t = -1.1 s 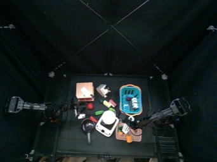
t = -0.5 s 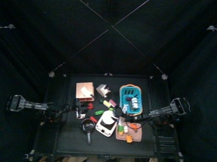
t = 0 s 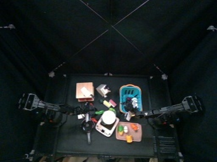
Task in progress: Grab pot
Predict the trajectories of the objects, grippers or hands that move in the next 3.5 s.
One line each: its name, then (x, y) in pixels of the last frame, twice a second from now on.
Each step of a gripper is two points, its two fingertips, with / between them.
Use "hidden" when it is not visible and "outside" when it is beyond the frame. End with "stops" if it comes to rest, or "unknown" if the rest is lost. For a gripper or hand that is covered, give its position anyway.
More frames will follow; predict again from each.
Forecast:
robot's left gripper: (100, 110)/(100, 117) (105, 110)/(105, 116) (106, 109)/(107, 115) (105, 107)/(106, 113) (104, 109)/(105, 115) (105, 111)/(106, 117) (106, 112)/(108, 117) (107, 113)/(107, 115)
robot's right gripper: (119, 111)/(122, 104) (121, 114)/(124, 106) stops

